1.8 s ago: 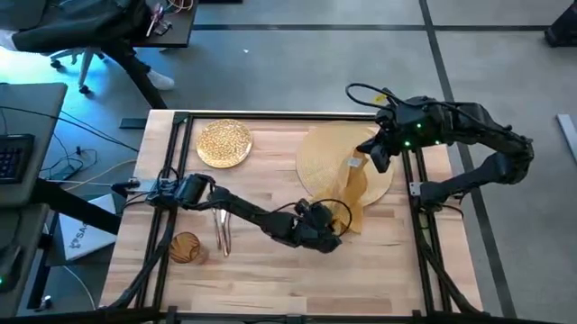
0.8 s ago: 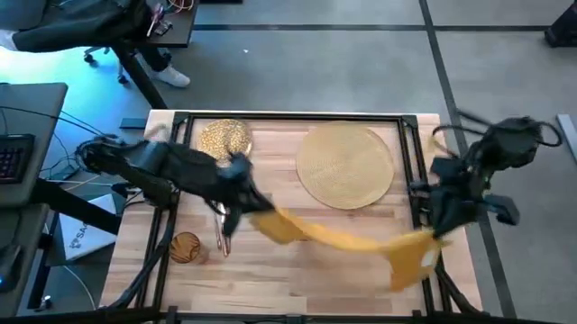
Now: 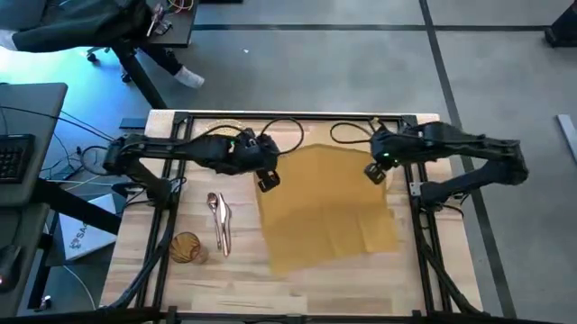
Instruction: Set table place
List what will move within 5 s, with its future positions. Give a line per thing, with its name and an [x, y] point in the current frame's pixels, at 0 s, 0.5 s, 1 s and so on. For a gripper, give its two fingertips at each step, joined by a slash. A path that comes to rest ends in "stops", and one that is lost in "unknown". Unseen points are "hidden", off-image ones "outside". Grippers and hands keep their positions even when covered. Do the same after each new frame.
yellow cloth napkin: [326, 206] [316, 194] [305, 183] [305, 197] [304, 199] [305, 198] [306, 197] [307, 196] [309, 194] stops
left gripper: [267, 169]/[270, 167] [275, 155]/[278, 153] [272, 140]/[275, 138] [273, 175]/[277, 173] [275, 170]/[278, 168] [285, 168]/[290, 165] [297, 166]/[304, 162] [303, 165]/[310, 160] [299, 164]/[304, 160] [295, 163]/[299, 159] [285, 165]/[288, 163]
right gripper: [376, 167]/[379, 169] [362, 158]/[364, 161] [356, 148]/[359, 151] [358, 180]/[361, 181] [357, 196]/[361, 197] [351, 182]/[355, 184] [344, 162]/[347, 164] [342, 149]/[345, 151] [348, 147]/[351, 149] [355, 145]/[357, 147] [359, 149]/[361, 152]

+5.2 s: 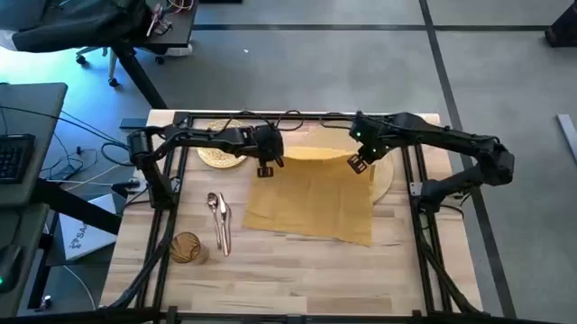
yellow cloth napkin: [311, 193] [311, 193] [311, 192] [309, 199] [309, 206] [310, 208] [310, 208] [309, 208] [309, 208] [309, 212] [307, 219]
left gripper: [279, 167]/[283, 165] [282, 165]/[285, 163] [277, 157]/[279, 155] [254, 172]/[258, 171] [254, 203]/[258, 202] [253, 224]/[257, 223] [250, 233]/[253, 232] [248, 234]/[252, 234] [246, 233]/[250, 233] [252, 231]/[256, 229] [262, 224]/[268, 222]
right gripper: [360, 153]/[362, 156] [359, 156]/[362, 158] [359, 153]/[362, 156] [360, 187]/[363, 189] [362, 217]/[366, 219] [363, 229]/[367, 230] [362, 235]/[366, 236] [362, 239]/[365, 241] [361, 242]/[365, 244] [361, 241]/[365, 243] [360, 235]/[364, 237]

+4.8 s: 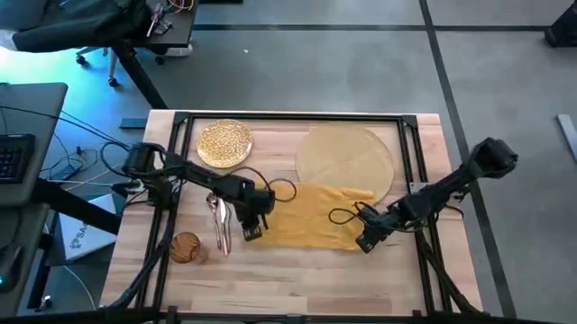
yellow cloth napkin: [308, 217] [306, 221] [303, 225] [301, 229] [303, 229] [304, 229] [309, 229] [321, 229] [323, 229] [317, 234] [319, 215]
left gripper: [263, 229]/[268, 228] [260, 215]/[268, 213] [257, 201]/[268, 198] [257, 190]/[269, 186] [265, 189]/[274, 186] [274, 188]/[279, 186] [288, 188]/[291, 186] [311, 190]/[314, 188] [296, 195]/[301, 192] [277, 202]/[282, 200] [298, 175]/[300, 172]
right gripper: [361, 238]/[364, 241] [359, 229]/[363, 232] [358, 219]/[361, 222] [356, 212]/[359, 215] [353, 214]/[355, 217] [349, 216]/[352, 219] [348, 219]/[351, 222] [351, 223]/[353, 226] [352, 221]/[355, 226] [346, 216]/[351, 219] [348, 193]/[348, 199]

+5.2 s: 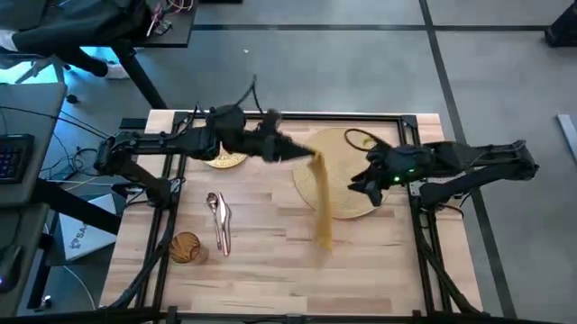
yellow cloth napkin: [322, 200] [298, 125] [294, 143] [296, 167] [296, 167] [296, 169] [297, 170] [299, 163] [303, 142] [305, 140] [301, 173]
left gripper: [314, 155]/[315, 151] [315, 107]/[315, 103] [320, 136]/[320, 132] [322, 155]/[322, 152] [322, 151]/[321, 148] [319, 162]/[319, 158] [316, 172]/[317, 168] [309, 159]/[310, 156] [296, 112]/[297, 109] [289, 134]/[290, 131] [278, 201]/[281, 198]
right gripper: [352, 178]/[348, 187] [357, 170]/[353, 179] [346, 194]/[348, 201] [330, 199]/[337, 204] [317, 182]/[325, 187] [321, 184]/[327, 189] [326, 186]/[329, 191] [332, 166]/[334, 171] [341, 112]/[343, 116] [338, 124]/[341, 127] [327, 196]/[330, 199]

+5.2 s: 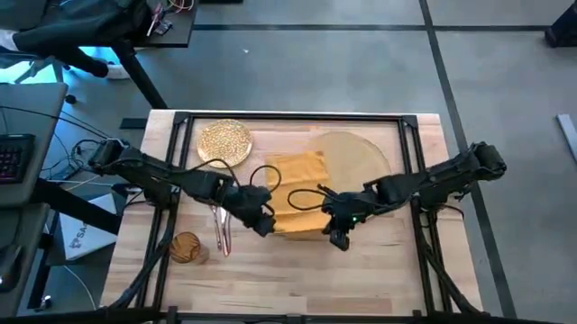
yellow cloth napkin: [298, 193] [303, 204] [307, 215] [311, 225] [313, 227] [313, 227] [313, 228] [317, 236] [317, 239] [317, 239] [311, 223]
left gripper: [271, 227]/[275, 224] [271, 235]/[276, 231] [271, 243]/[276, 238] [271, 245]/[277, 238] [275, 196]/[283, 185] [274, 183]/[284, 176] [282, 185]/[287, 181] [284, 204]/[288, 202] [288, 203]/[291, 201] [286, 193]/[290, 191] [285, 195]/[288, 193]
right gripper: [323, 229]/[325, 232] [331, 242]/[334, 244] [340, 254]/[343, 257] [351, 269]/[356, 270] [353, 261]/[359, 259] [344, 234]/[349, 229] [331, 195]/[338, 189] [322, 188]/[329, 188] [319, 197]/[324, 199] [315, 195]/[319, 197] [315, 197]/[319, 199]

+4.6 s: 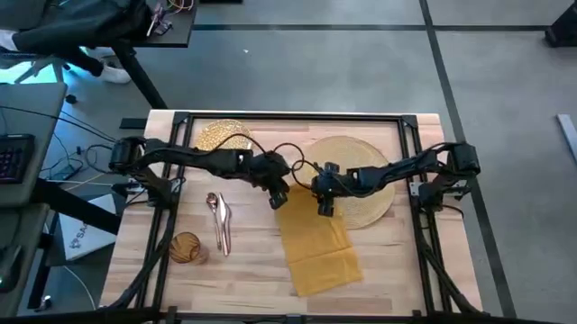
yellow cloth napkin: [316, 238] [309, 220] [302, 201] [296, 192] [299, 216] [298, 215] [297, 214] [297, 214] [296, 214] [293, 210] [292, 211]
left gripper: [286, 191]/[289, 189] [285, 196]/[288, 193] [283, 200]/[286, 198] [281, 209]/[284, 206] [278, 227]/[281, 225] [274, 220]/[278, 218] [270, 213]/[274, 211] [270, 213]/[274, 211] [268, 206]/[271, 203] [267, 198]/[271, 195] [259, 209]/[267, 206]
right gripper: [314, 193]/[317, 195] [315, 198]/[319, 200] [317, 203]/[321, 205] [317, 210]/[321, 212] [312, 220]/[316, 222] [314, 206]/[318, 207] [316, 192]/[319, 193] [313, 190]/[316, 191] [310, 188]/[314, 189] [309, 186]/[312, 187] [311, 202]/[319, 202]

